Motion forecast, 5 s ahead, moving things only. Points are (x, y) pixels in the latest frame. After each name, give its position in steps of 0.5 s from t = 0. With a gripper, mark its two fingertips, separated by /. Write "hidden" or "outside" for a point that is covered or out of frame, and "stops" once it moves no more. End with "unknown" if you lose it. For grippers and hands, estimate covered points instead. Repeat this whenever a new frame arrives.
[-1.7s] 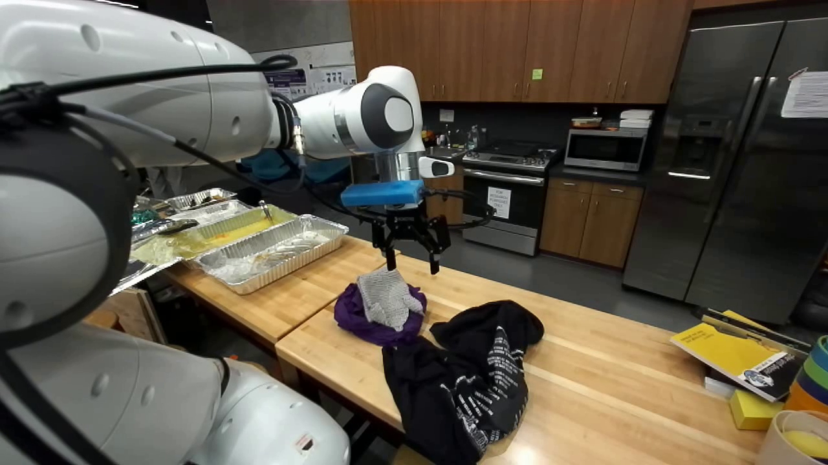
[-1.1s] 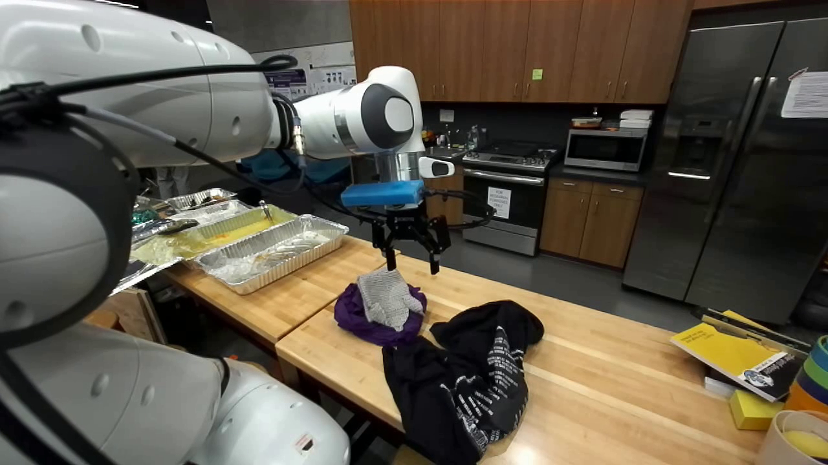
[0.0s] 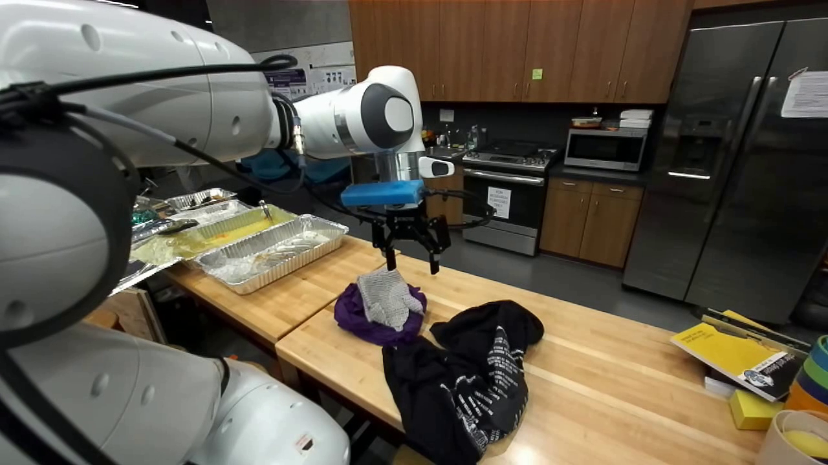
gripper: (435, 275)/(395, 271) (435, 275)/(395, 271) (434, 276)/(394, 273) (462, 280)/(418, 278) (503, 275)/(461, 273) (511, 278)/(472, 273) stops

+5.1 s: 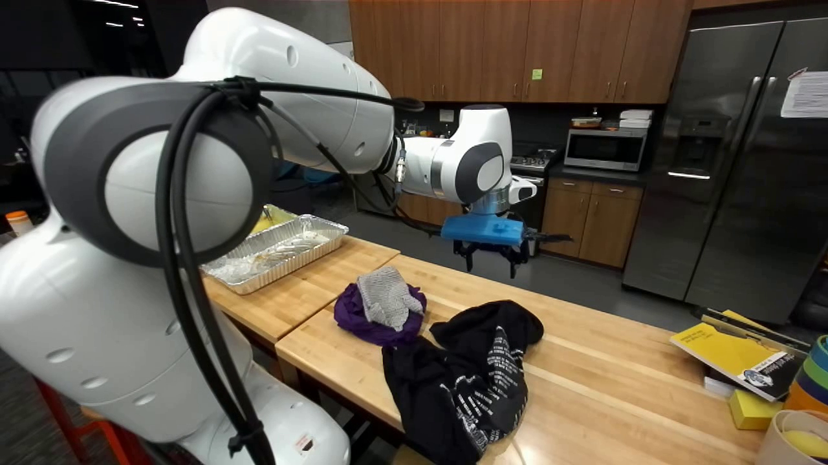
black shirt with white text: (462, 375) (462, 375) (462, 375) (462, 375) (462, 375) (462, 375) (462, 375) (463, 376) (467, 374) (473, 370) (498, 373)
gripper: (512, 277)/(472, 271) (512, 277)/(472, 271) (512, 280)/(474, 270) (523, 286)/(487, 271) (521, 302)/(488, 287) (518, 319)/(487, 304) (511, 335)/(481, 320) (510, 341)/(494, 332) (508, 325)/(506, 324) (525, 310)/(523, 309) (562, 316)/(560, 315)

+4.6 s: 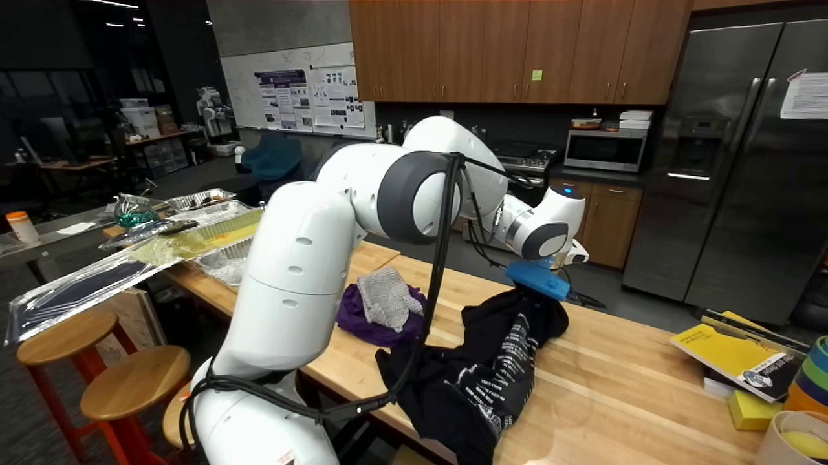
black shirt with white text: (475, 369) (503, 374) (532, 378) (539, 386) stops
gripper: (530, 309)/(528, 308) (572, 320)/(569, 318) (611, 333)/(608, 331) (626, 374)/(624, 371) (606, 356)/(588, 339) (617, 358)/(582, 328) (655, 387)/(621, 354) (661, 397)/(643, 358) (661, 409)/(648, 368) (655, 398)/(643, 358) (654, 391)/(641, 352)

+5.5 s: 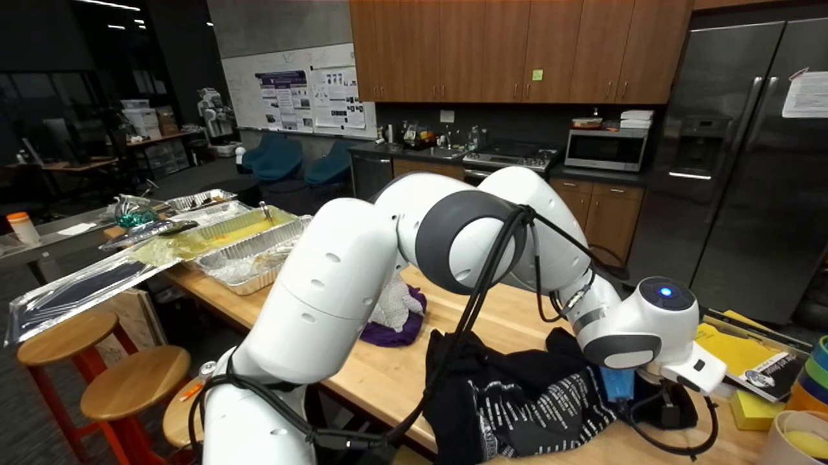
black shirt with white text: (547, 391) (545, 390) (521, 386) (494, 383) (485, 374) (485, 360) (476, 349) (467, 352) (464, 359) (457, 373) (436, 405)
gripper: (660, 417)/(645, 376) (659, 408)/(644, 371) (645, 392)/(639, 380) (609, 367)/(607, 363) (571, 293)/(569, 289) (530, 248)/(528, 245) (481, 240)/(478, 237) (451, 268)/(447, 265) (449, 291)/(445, 288) (437, 311)/(433, 308) (438, 330)/(416, 312)

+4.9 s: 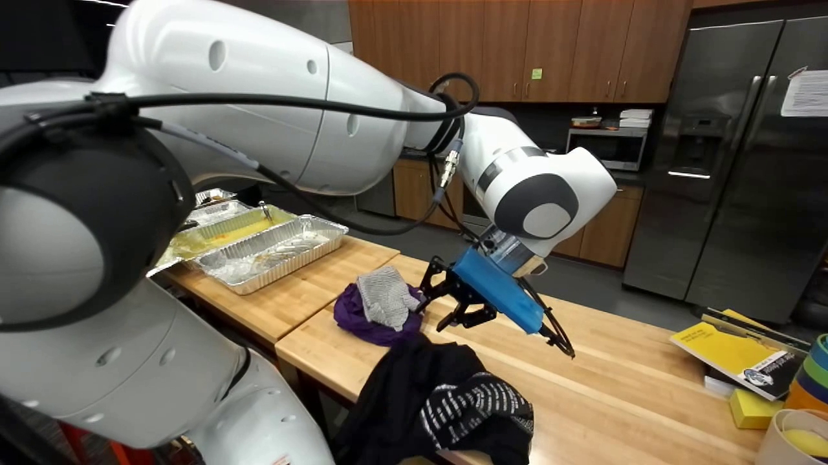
gripper: (436, 328)/(418, 313) (452, 333)/(417, 302) (470, 335)/(434, 305) (488, 336)/(459, 308) (481, 348)/(460, 317) (474, 358)/(457, 326) (469, 363)/(453, 332) (465, 369)/(452, 338) (465, 388)/(455, 357) (477, 395)/(469, 365) (504, 390)/(494, 360)

